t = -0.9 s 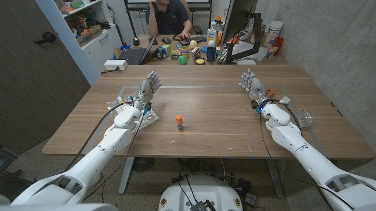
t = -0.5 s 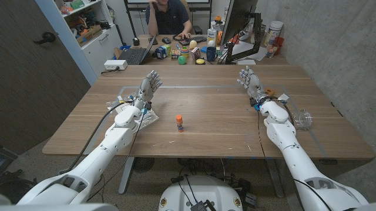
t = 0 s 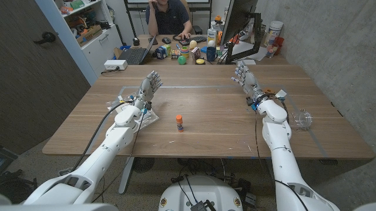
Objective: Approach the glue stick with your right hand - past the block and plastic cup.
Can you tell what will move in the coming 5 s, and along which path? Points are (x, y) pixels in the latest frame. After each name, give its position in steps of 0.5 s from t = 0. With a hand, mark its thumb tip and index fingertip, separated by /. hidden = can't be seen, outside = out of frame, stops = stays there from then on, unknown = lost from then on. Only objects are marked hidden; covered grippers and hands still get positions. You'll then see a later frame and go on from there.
left robot hand: (147, 77)/(154, 71) (147, 77)/(153, 72) (147, 76)/(153, 70) (147, 75)/(153, 69) (148, 72)/(155, 66) (149, 71)/(156, 64) (148, 72)/(154, 66) (145, 72)/(152, 65) (143, 70)/(150, 64) stops
right robot hand: (232, 78)/(241, 61) (224, 80)/(231, 60) (214, 79)/(217, 60) (206, 79)/(204, 61) (199, 81)/(195, 63) (182, 86)/(185, 71) (171, 101)/(171, 81) (168, 113)/(161, 91) (168, 120)/(158, 101) (170, 124)/(159, 107) (171, 127)/(160, 112)

